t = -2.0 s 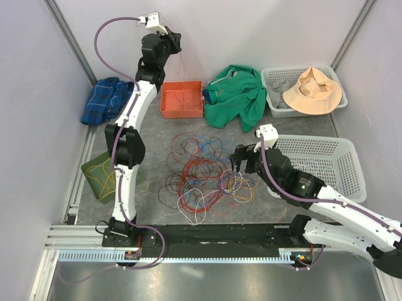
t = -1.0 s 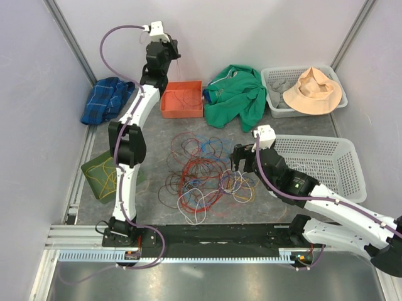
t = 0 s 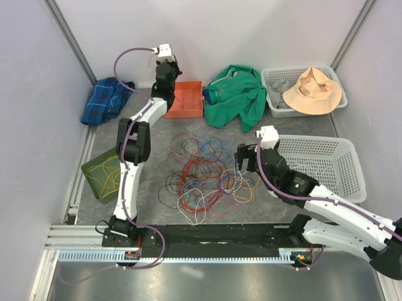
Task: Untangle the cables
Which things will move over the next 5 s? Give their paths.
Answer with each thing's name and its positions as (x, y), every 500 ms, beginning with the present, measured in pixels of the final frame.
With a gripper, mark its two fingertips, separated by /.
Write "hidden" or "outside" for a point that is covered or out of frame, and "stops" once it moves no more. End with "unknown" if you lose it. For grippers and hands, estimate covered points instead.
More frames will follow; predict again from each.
red cable: (187, 152) (187, 152) (187, 152) (187, 152) (187, 152) (187, 152) (188, 153) (190, 131) (197, 115) (205, 116) (210, 113)
thick red coiled cable: (202, 184) (202, 184) (202, 184) (202, 184) (202, 184) (202, 184) (202, 184) (202, 178) (203, 173) stops
dark brown cable: (189, 173) (189, 173) (189, 173) (189, 173) (189, 173) (189, 173) (189, 173) (190, 164) (190, 156) stops
robot's left gripper: (175, 58)/(175, 58) (184, 75)/(188, 74) (170, 80)/(189, 79) (170, 79)/(188, 76) (179, 122)/(198, 117) (182, 150)/(200, 147) (194, 153)/(194, 153) (190, 113)/(190, 113) (197, 88)/(197, 88) (202, 104)/(202, 104) (200, 106)/(200, 106)
robot's right gripper: (236, 153)/(258, 150) (238, 154)/(260, 151) (239, 154)/(261, 151) (239, 155)/(261, 153) (239, 157)/(260, 155) (240, 162)/(260, 160) (244, 163)/(264, 161) (241, 164)/(261, 162) (224, 151)/(242, 145) (210, 125)/(228, 117) (208, 118)/(208, 118)

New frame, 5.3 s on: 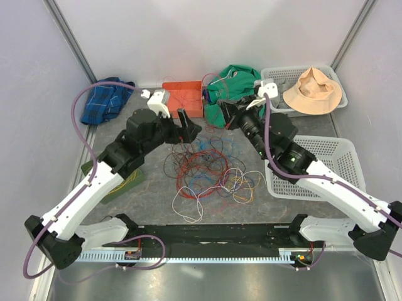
red cable: (214, 110) (223, 93) (217, 92) (210, 100) (213, 99) (201, 66) (184, 65) (194, 56) (193, 63) (189, 65) (185, 61)
robot's left gripper: (180, 126)/(200, 127) (172, 145)/(190, 147) (190, 123)/(208, 139) (205, 118)/(221, 132) (211, 115)/(211, 115) (187, 46)/(187, 46) (182, 34)/(182, 34) (179, 13)/(179, 13) (177, 8)/(177, 8) (174, 9)/(174, 9) outside
robot's right gripper: (220, 100)/(220, 100) (231, 75)/(231, 75) (220, 85)/(220, 85) (214, 94)/(214, 94) (227, 95)/(228, 95) (239, 108)/(264, 105) (239, 133)/(262, 129) (222, 151)/(243, 146) (230, 150)/(250, 146) (234, 162)/(253, 159) (233, 164)/(253, 161)

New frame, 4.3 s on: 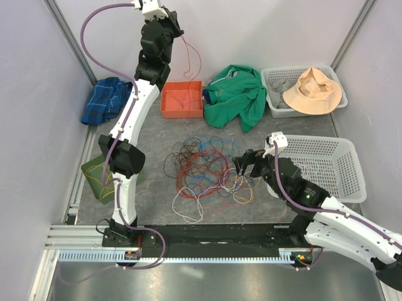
red cable: (191, 67) (187, 63) (182, 58) (181, 67) (189, 87) (188, 91) (184, 94) stops
robot's left gripper: (175, 12)/(175, 12) (172, 6)/(172, 6) outside (160, 14)/(160, 14) (179, 56)/(179, 56) (184, 70)/(184, 70) (172, 72)/(172, 72) (183, 85)/(183, 85) (178, 90)/(195, 88) (171, 84)/(191, 80) (186, 125)/(207, 121)
robot's right gripper: (233, 158)/(253, 154) (233, 166)/(253, 163) (236, 162)/(255, 159) (235, 164)/(255, 161) (234, 165)/(254, 163) (236, 166)/(254, 164) (234, 169)/(253, 166) (233, 170)/(252, 167) (232, 169)/(251, 167) (233, 168)/(251, 166) (224, 172)/(243, 168)

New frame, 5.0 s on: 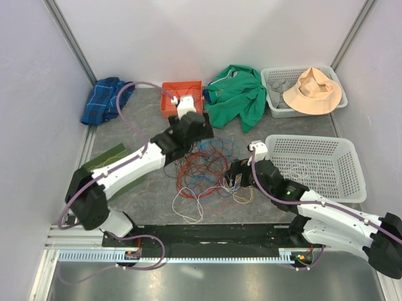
long white cable: (201, 198) (201, 198) (201, 198) (201, 198) (208, 182) (228, 142) (230, 141) (232, 141) (232, 131) (222, 116) (228, 112)
robot's left gripper: (186, 129)/(208, 126) (178, 167)/(198, 163) (174, 183)/(190, 176) (177, 184)/(194, 178) (179, 184)/(196, 178) (179, 171)/(196, 167) (198, 143)/(217, 153) (217, 149)/(228, 161) (227, 148)/(227, 148) (211, 88)/(211, 88) (222, 95)/(222, 95)
robot's right gripper: (224, 173)/(242, 168) (224, 163)/(244, 160) (220, 157)/(240, 155) (232, 167)/(247, 167) (235, 152)/(235, 152) (250, 91)/(250, 91) (241, 95)/(241, 95) (247, 98)/(247, 98) (247, 109)/(255, 108) (241, 145)/(261, 138) (218, 140)/(235, 129)

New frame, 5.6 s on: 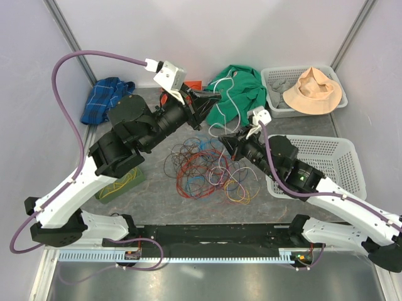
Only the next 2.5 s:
long white cable: (225, 112) (236, 118) (280, 117) (304, 134) (303, 152) (297, 159)
robot's left gripper: (220, 94)/(220, 94) (211, 109)/(214, 111) (195, 120)/(219, 130) (191, 150)/(212, 155) (192, 161)/(211, 163) (193, 164)/(212, 167)
robot's right gripper: (220, 136)/(220, 136) (263, 82)/(263, 82) (300, 62)/(300, 62) (353, 77)/(353, 77) (325, 103)/(325, 103) (327, 124)/(327, 124)

